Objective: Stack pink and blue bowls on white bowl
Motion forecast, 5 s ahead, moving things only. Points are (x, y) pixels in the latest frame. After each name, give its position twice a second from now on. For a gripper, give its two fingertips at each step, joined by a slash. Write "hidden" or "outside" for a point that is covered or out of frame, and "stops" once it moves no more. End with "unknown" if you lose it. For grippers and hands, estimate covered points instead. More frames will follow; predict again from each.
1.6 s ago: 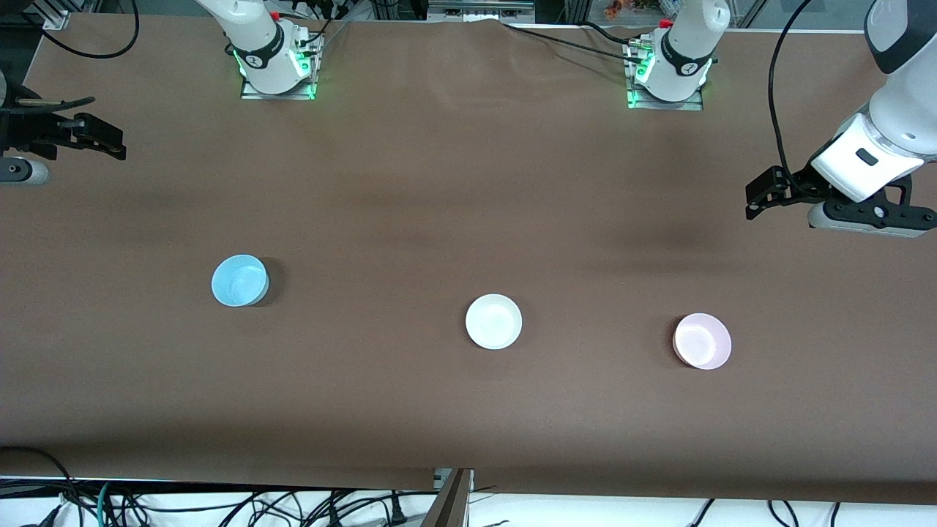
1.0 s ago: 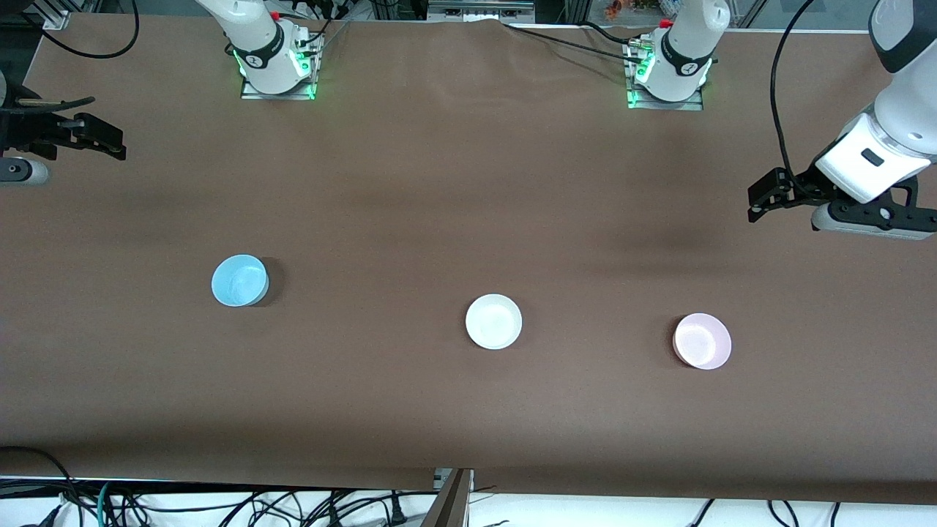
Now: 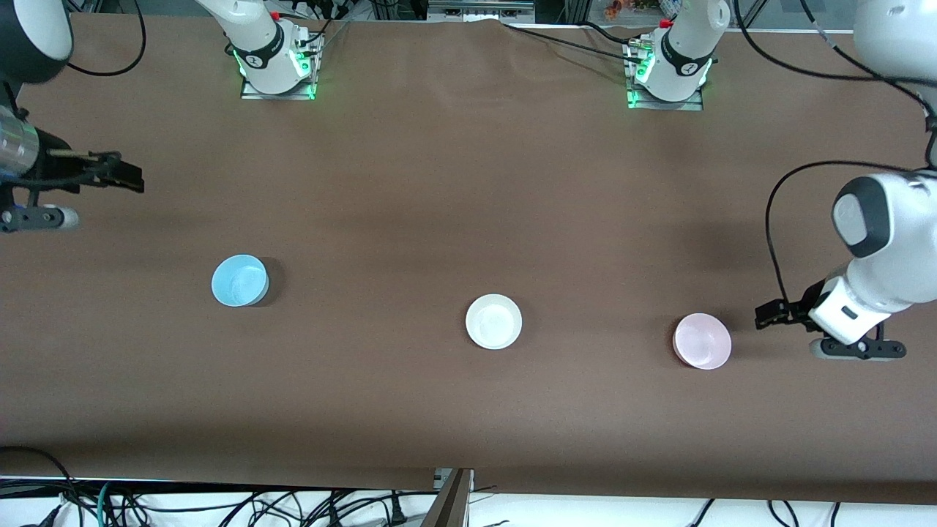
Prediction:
blue bowl: (240, 280) (240, 280) (240, 280) (240, 280) (240, 280) (240, 280) (240, 280) (240, 280) (242, 288) (266, 284) (304, 285)
pink bowl: (701, 341) (701, 341) (701, 341) (701, 341) (701, 341) (697, 340) (693, 339) (688, 338) (612, 334) (558, 326) (522, 320)
robot's left gripper: (760, 323)/(806, 325) (734, 348)/(775, 349) (719, 347)/(758, 349) (712, 340)/(747, 342) (716, 341)/(739, 342) (719, 340)/(732, 341) (722, 341)/(723, 341) (712, 341)/(713, 341) (636, 330)/(637, 329) (580, 317)/(581, 316) (539, 306)/(540, 306)
robot's right gripper: (78, 186)/(137, 185) (107, 218)/(160, 217) (136, 256)/(182, 256) (149, 267)/(192, 267) (183, 280)/(220, 281) (185, 282)/(218, 283) (193, 285)/(224, 286) (205, 286)/(224, 287) (222, 287)/(224, 287) (245, 287)/(246, 287) (289, 288)/(290, 288)

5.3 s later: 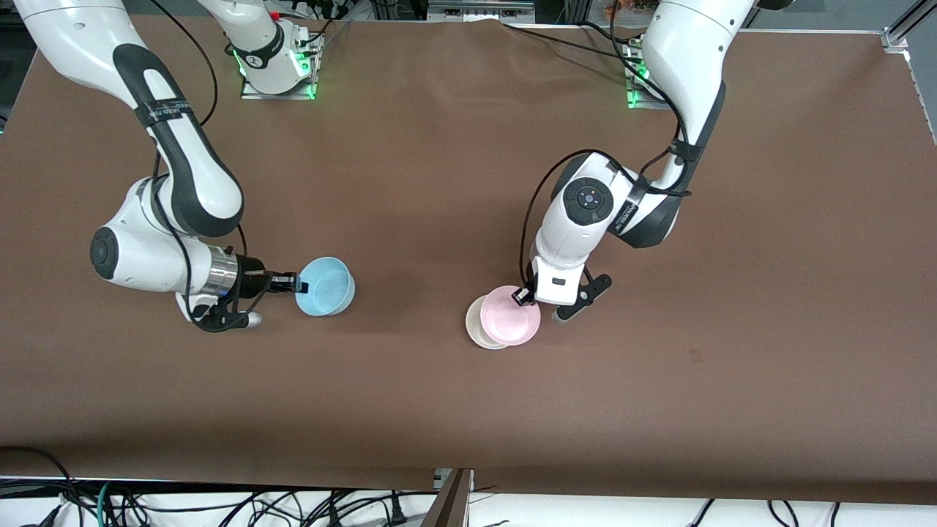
blue bowl: (325, 285) (343, 284) (348, 285) (360, 285) (374, 288) (391, 291) (426, 302) (458, 310) (475, 311) (488, 312) (492, 316)
robot's left gripper: (528, 301)/(529, 301) (520, 298)/(521, 298) (511, 300)/(512, 299) (515, 302)/(515, 302) (506, 308)/(516, 299) (520, 316)/(536, 300) (575, 317)/(595, 301) (674, 310)/(700, 299) (723, 300)/(753, 295) (741, 285)/(770, 285) (739, 282)/(767, 282)
robot's right gripper: (303, 289)/(304, 289) (321, 286)/(322, 286) (327, 287)/(328, 287) (339, 285)/(340, 286) (339, 286)/(340, 287) (369, 289)/(369, 289) (409, 296)/(410, 296) (439, 303)/(440, 303) (455, 299)/(456, 300) (471, 301)/(471, 302) (473, 305)/(474, 306)

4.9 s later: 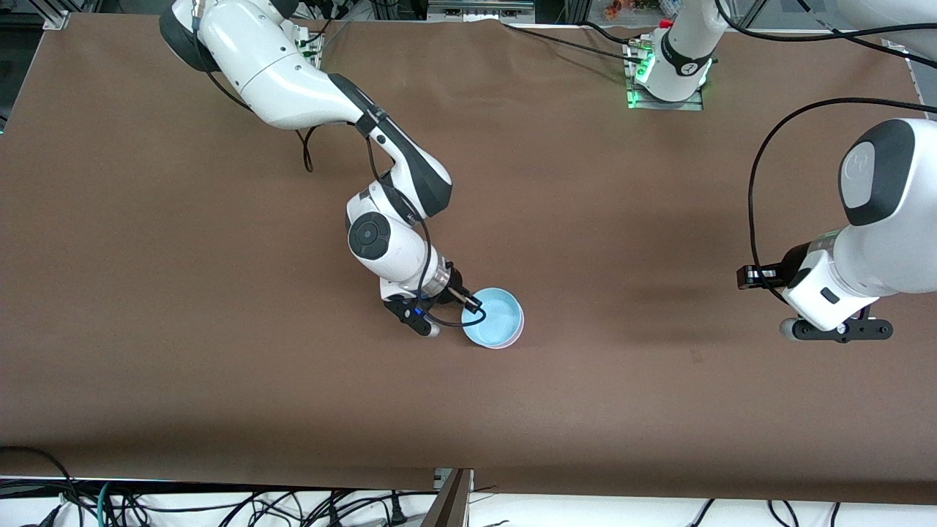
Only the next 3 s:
robot's right gripper: (473, 305)/(474, 306) (474, 305)/(475, 305) (473, 306)/(474, 306) (472, 306)/(473, 307) (448, 298)/(467, 311) (389, 291)/(429, 303) (235, 277)/(284, 271)

